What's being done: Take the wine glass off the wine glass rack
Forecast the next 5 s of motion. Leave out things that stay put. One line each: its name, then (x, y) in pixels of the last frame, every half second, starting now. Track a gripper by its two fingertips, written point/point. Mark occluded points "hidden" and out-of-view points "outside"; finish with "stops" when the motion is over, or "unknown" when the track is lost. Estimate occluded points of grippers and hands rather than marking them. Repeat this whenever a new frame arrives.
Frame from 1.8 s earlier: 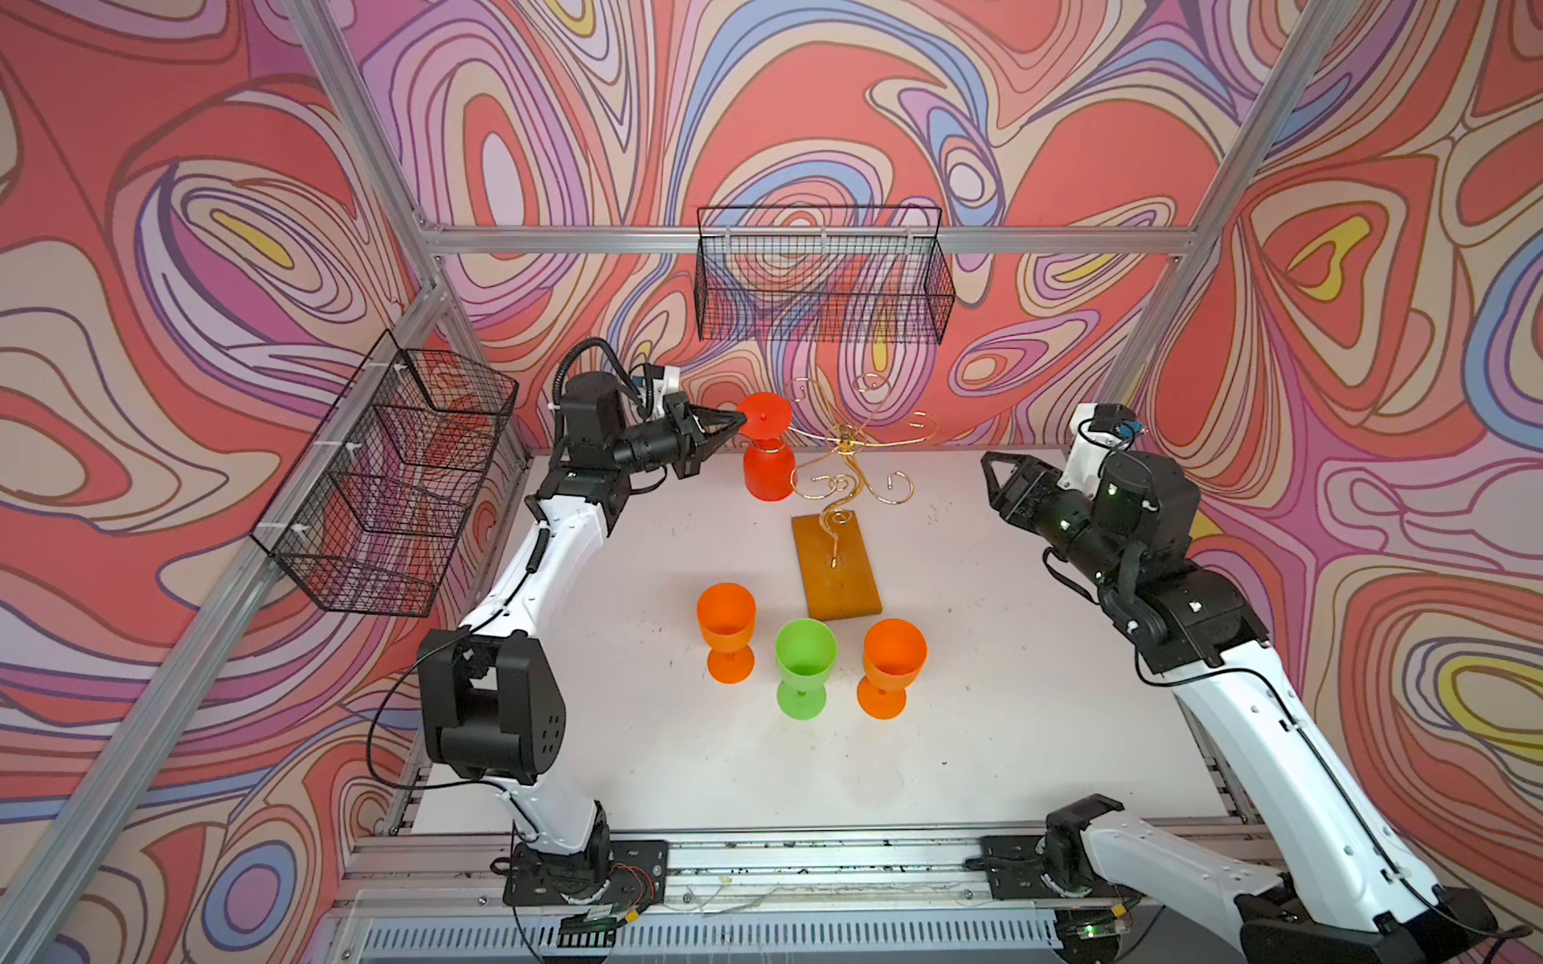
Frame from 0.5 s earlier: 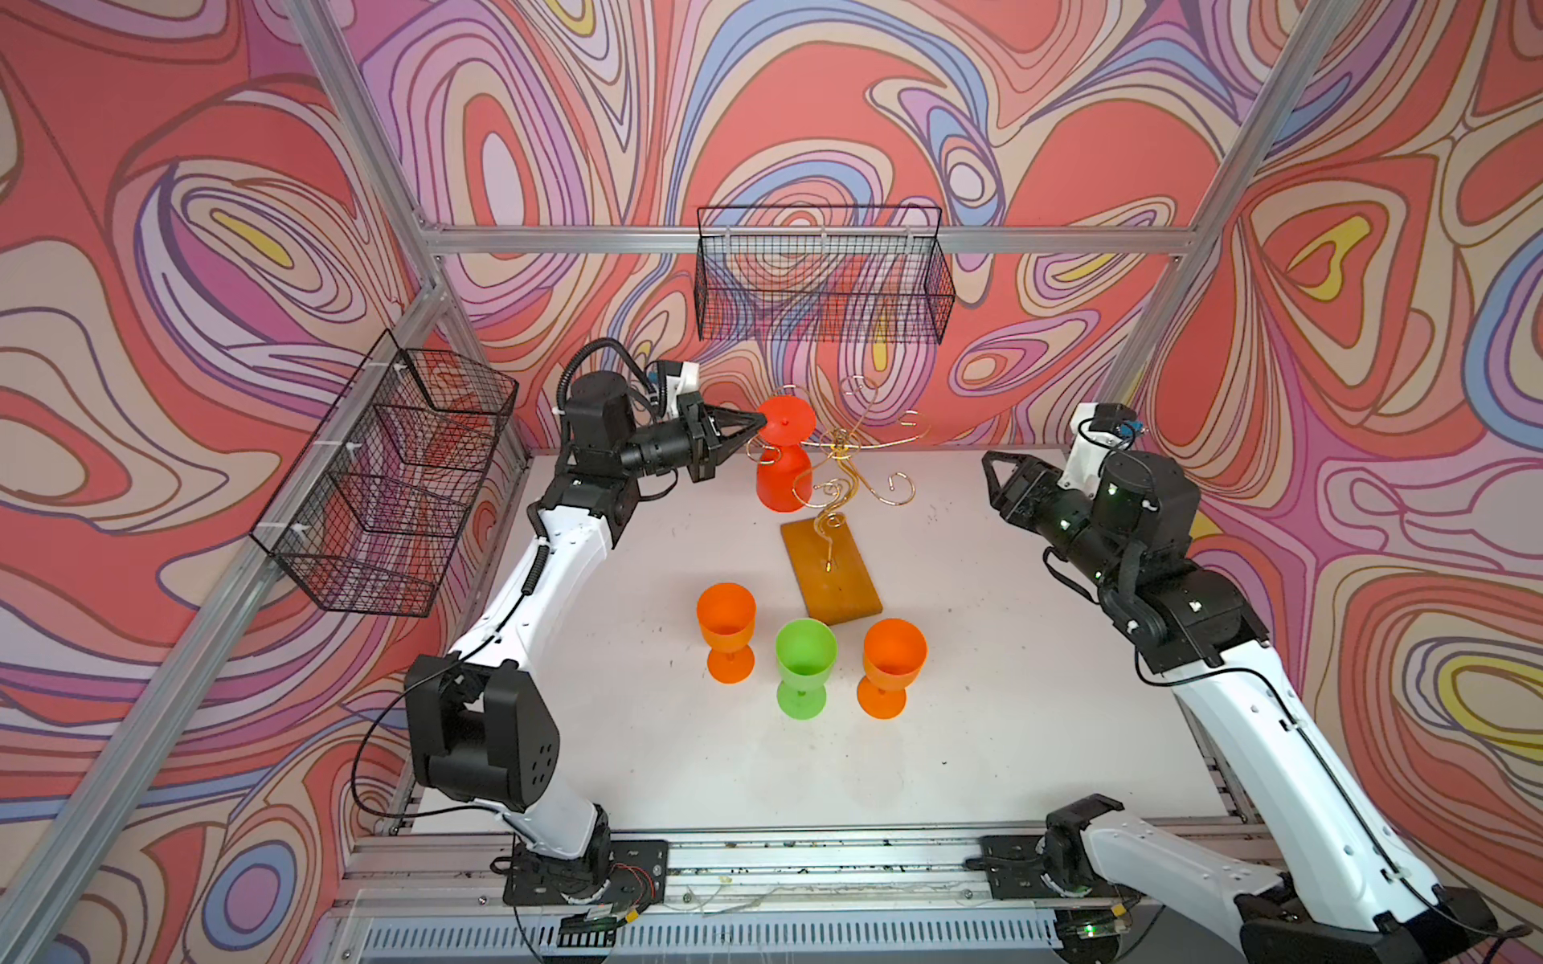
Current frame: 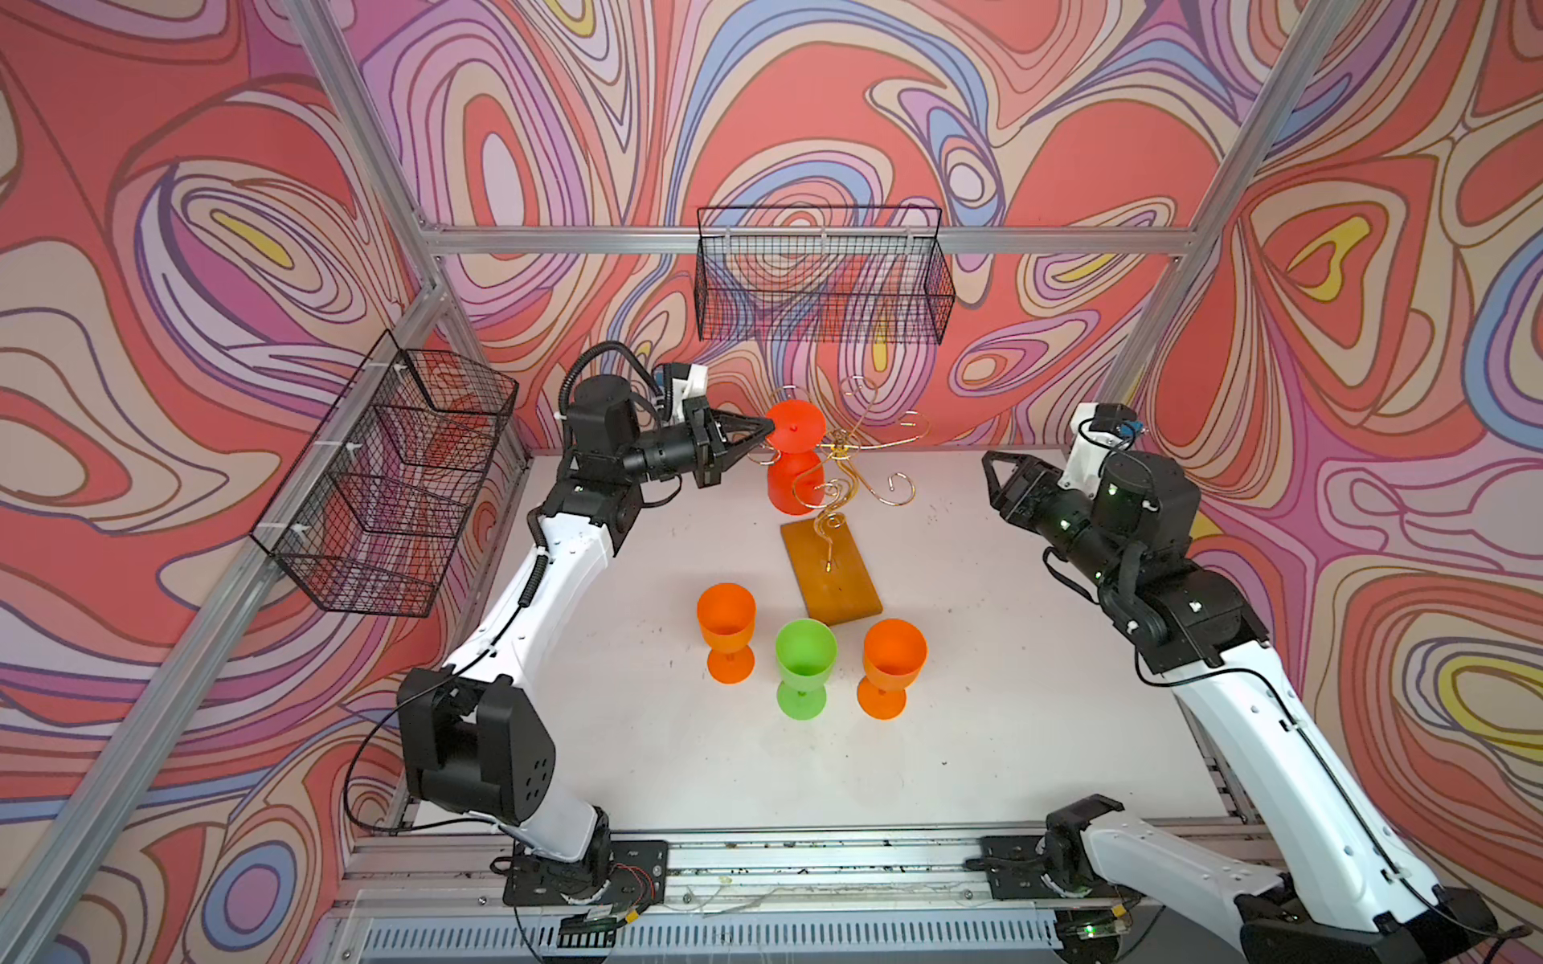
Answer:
red wine glass: (796, 460) (791, 482) (779, 506) (775, 506) (784, 443) (805, 350) (824, 319) (836, 321) (841, 323) (860, 321) (871, 337)
robot's left gripper: (772, 430)/(772, 428) (767, 454)/(767, 452) (756, 478)/(756, 477) (742, 491)/(743, 490) (743, 424)/(743, 422) (748, 327)/(747, 326) (754, 313)/(753, 312) (762, 315)/(761, 314) (767, 316)/(765, 315) (768, 306)/(766, 304) (777, 298)/(769, 291)
robot's right gripper: (987, 456)/(1013, 468) (985, 458)/(1011, 470) (982, 459)/(1009, 471) (976, 457)/(1003, 469) (966, 445)/(990, 456) (938, 411)/(938, 420) (918, 390)/(907, 397) (922, 367)/(909, 368) (909, 349)/(896, 349) (907, 336)/(900, 335) (911, 352)/(911, 352)

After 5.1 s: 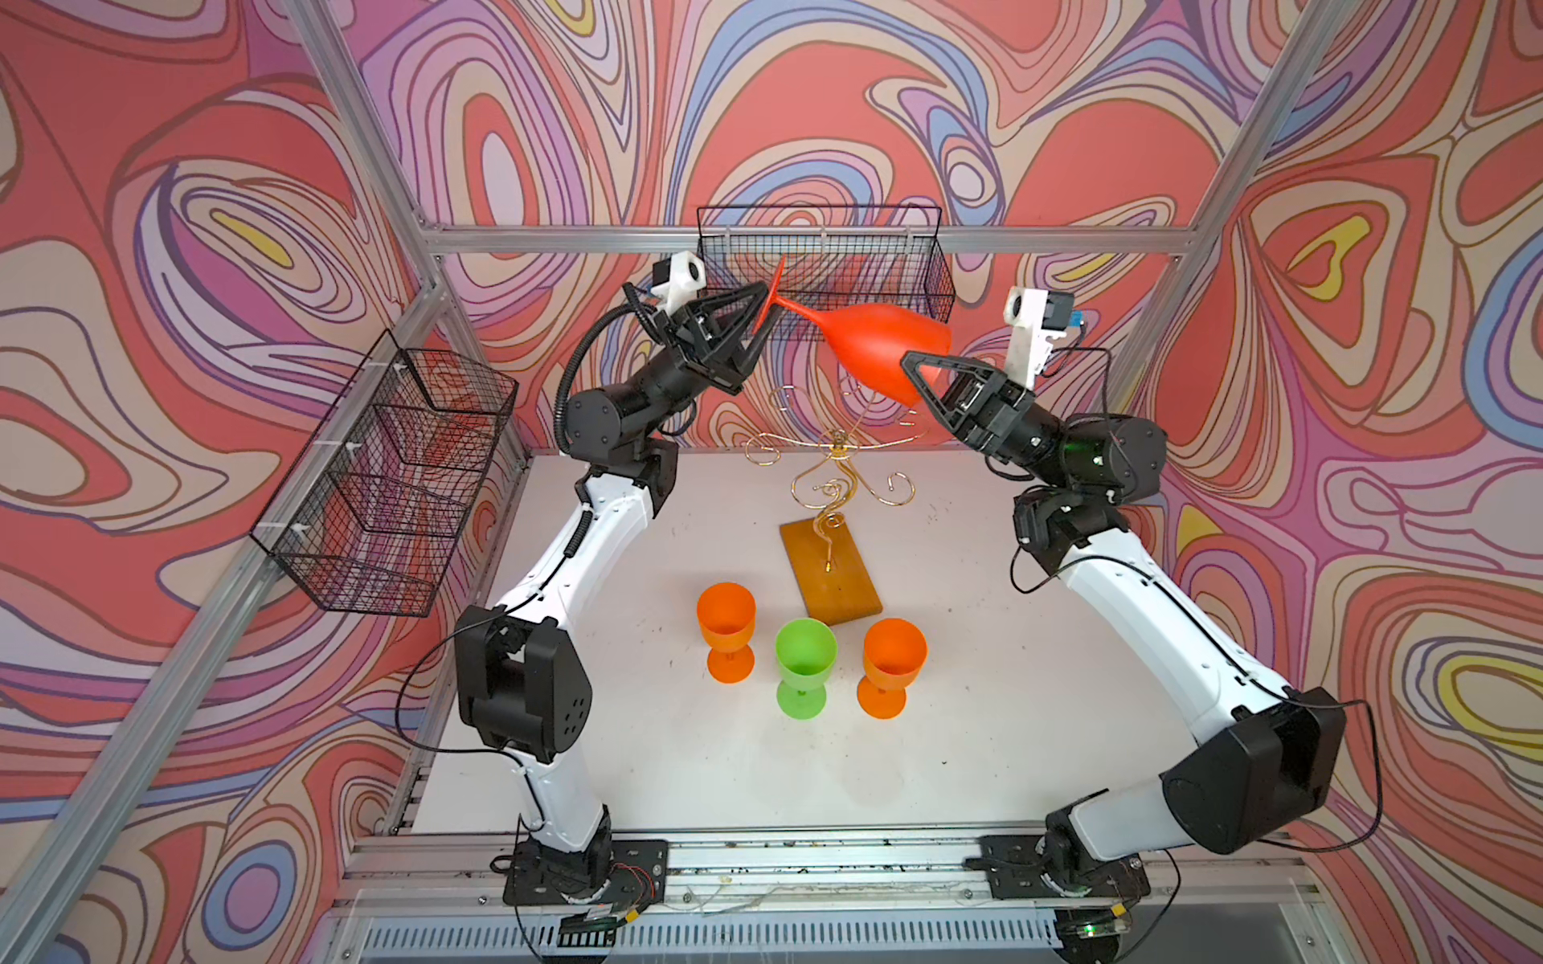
red wine glass: (873, 340) (875, 347) (935, 323) (1025, 366) (1047, 455) (1015, 542) (978, 579) (948, 595) (935, 600) stops
robot's left gripper: (782, 303)/(768, 291) (780, 325)/(737, 290) (752, 374)/(728, 341) (655, 369)/(698, 375) (646, 411)/(700, 412) (643, 415)/(699, 419) (647, 425)/(702, 429) stops
robot's right gripper: (905, 358)/(905, 358) (906, 367)/(906, 367) (949, 346)/(949, 346) (1020, 376)/(1020, 376) (1035, 456)/(1035, 456) (996, 534)/(996, 534) (956, 564)/(956, 564) (923, 581)/(923, 581) (913, 588)/(913, 588) (901, 586)/(927, 588) (912, 570)/(942, 574)

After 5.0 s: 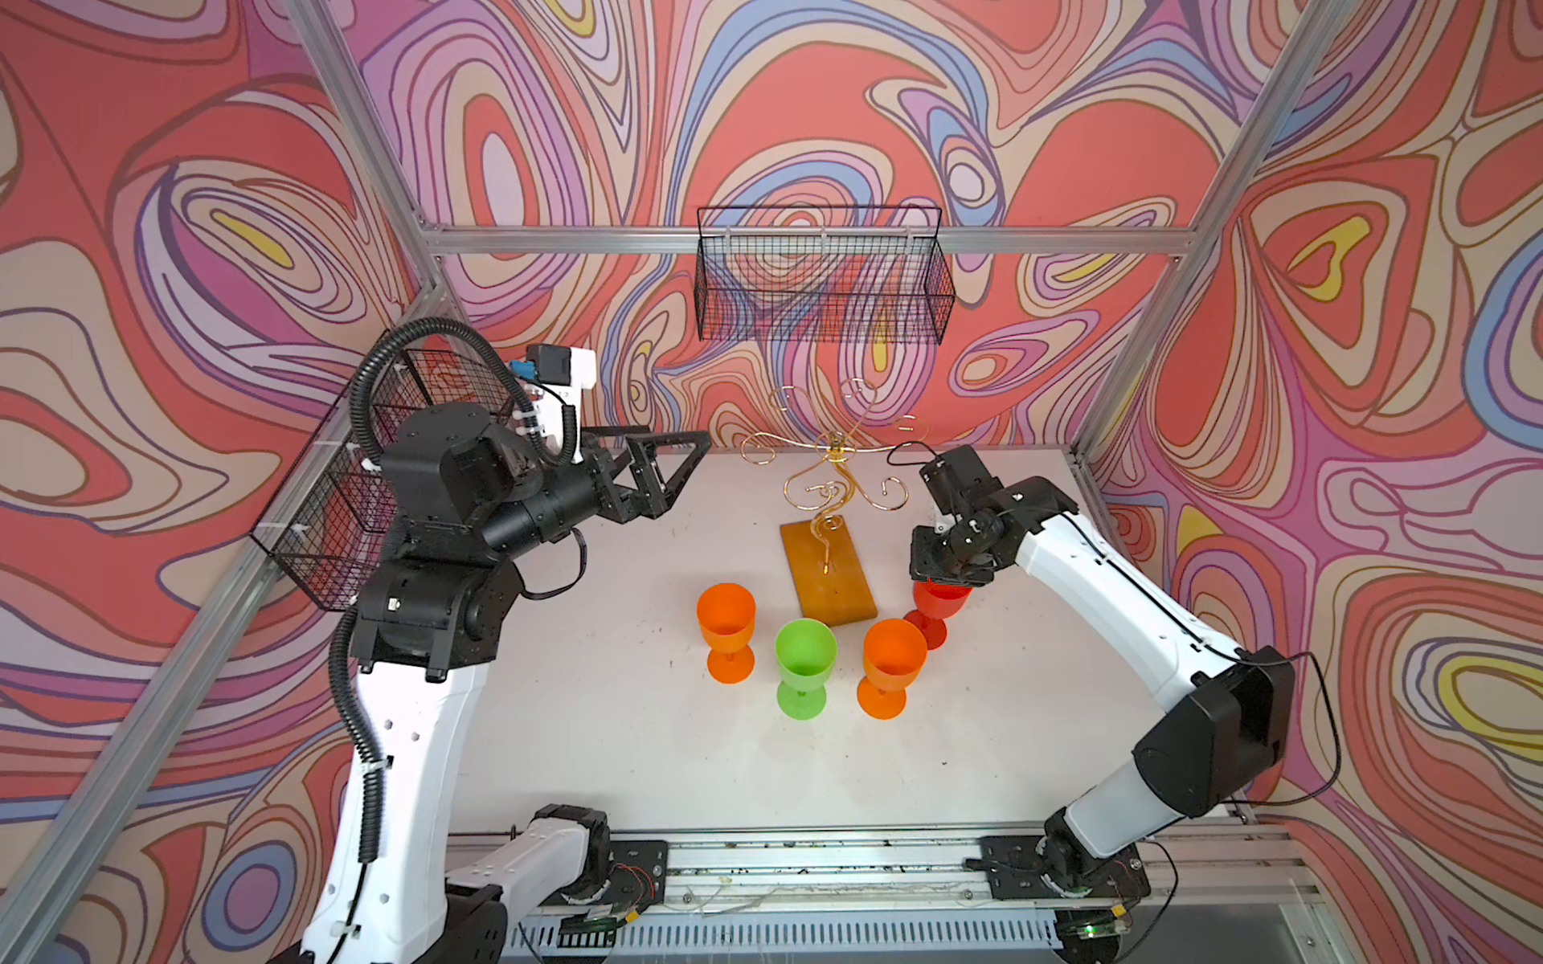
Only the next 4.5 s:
robot's left gripper: (650, 432)/(704, 439) (640, 435)/(699, 442) (568, 487)/(644, 486) (570, 530)/(638, 525) (591, 560)/(653, 556) (592, 560)/(651, 557) (576, 588)/(636, 581) stops
robot's right gripper: (912, 570)/(942, 574) (952, 543)/(986, 547) (1037, 522)/(1077, 531) (1005, 504)/(1045, 508) (1013, 510)/(1053, 515) (1000, 523)/(1037, 527) (988, 561)/(1021, 565) (1000, 553)/(1034, 559) (985, 557)/(1040, 567) (985, 556)/(1040, 566)

